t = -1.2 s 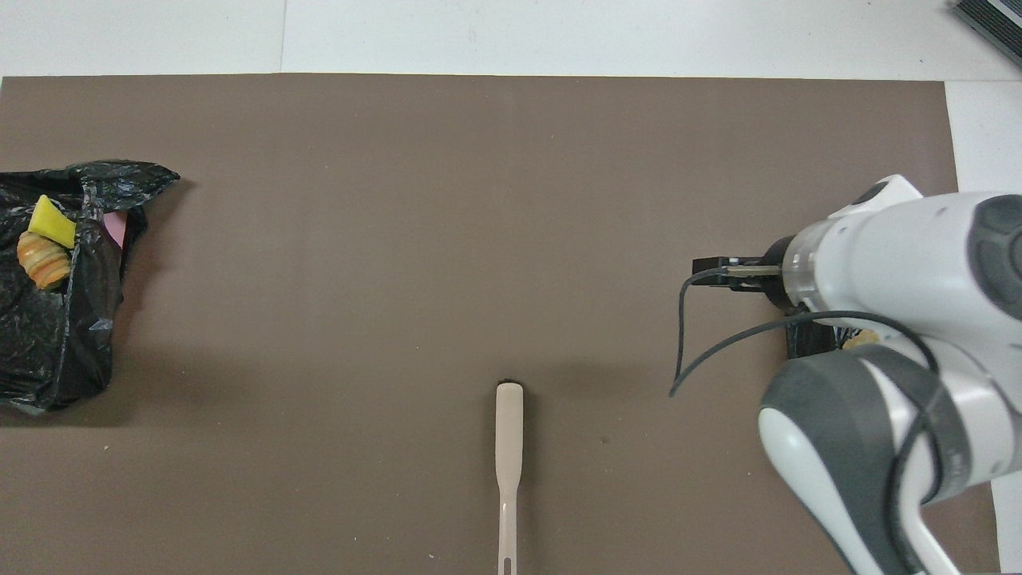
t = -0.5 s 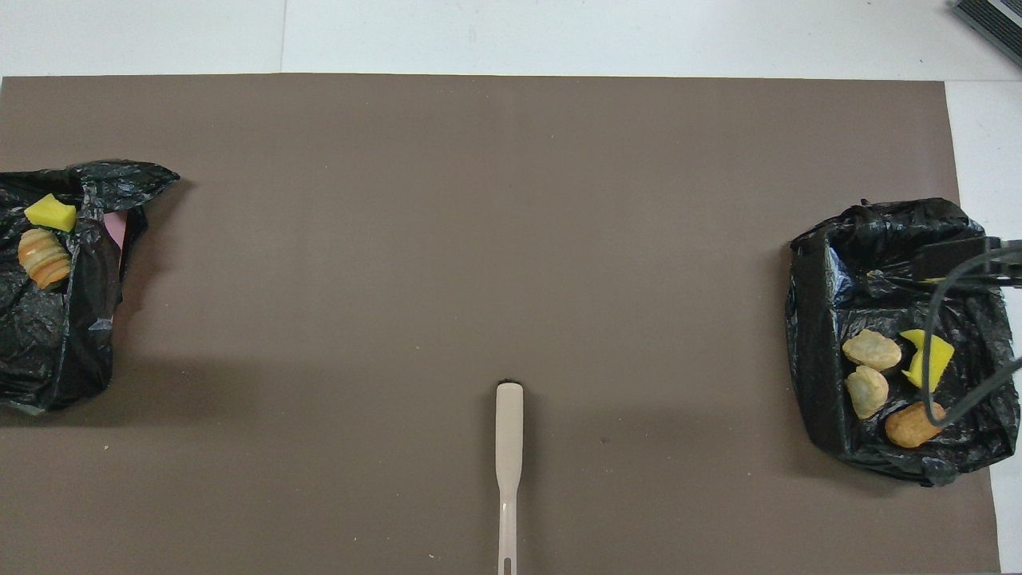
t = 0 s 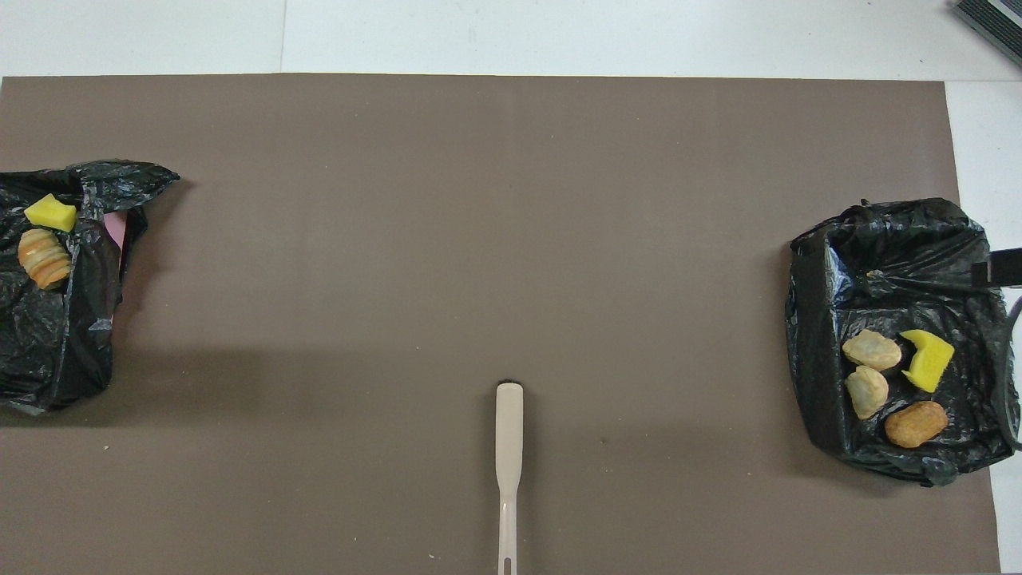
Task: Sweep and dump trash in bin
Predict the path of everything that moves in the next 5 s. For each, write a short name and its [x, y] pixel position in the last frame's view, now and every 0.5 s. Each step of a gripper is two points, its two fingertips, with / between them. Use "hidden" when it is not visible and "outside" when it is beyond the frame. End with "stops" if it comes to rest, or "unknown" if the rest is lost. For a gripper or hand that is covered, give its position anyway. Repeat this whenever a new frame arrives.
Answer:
beige dustpan: hidden hidden [62, 280] [199, 281] [346, 282] [442, 271] [482, 256] [497, 248] stops
robot's left gripper: outside outside outside [118, 353]/[97, 337] [309, 363]/[287, 353] [427, 350]/[407, 344] [493, 335]/[473, 334] [515, 315]/[481, 315] [441, 250]/[379, 258] [314, 207]/[250, 206] [214, 202]/[146, 196]
robot's right gripper: outside/[980, 273] outside/[967, 283] outside/[967, 301] outside/[962, 305] outside/[961, 305] outside/[961, 305] outside/[959, 307] outside/[953, 314] outside/[945, 314] [1015, 304]/[917, 295] outside/[931, 277]

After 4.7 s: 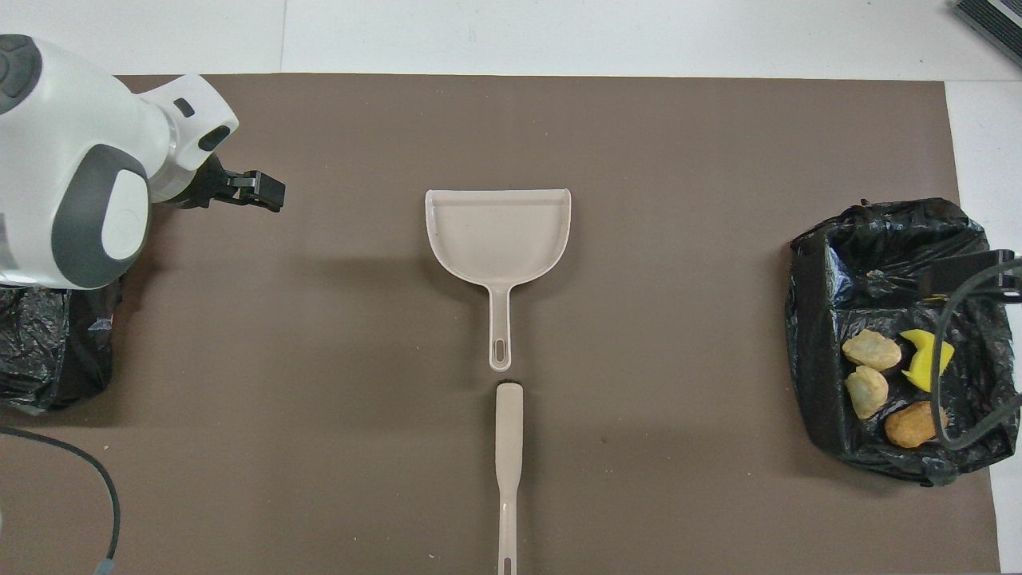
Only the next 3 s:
robot's left gripper: [274, 202]/[208, 198] [185, 210]/[113, 206] [131, 256]/[50, 256] [117, 284]/[32, 285] [97, 286]/[8, 285] [83, 292]/outside [82, 292]/outside

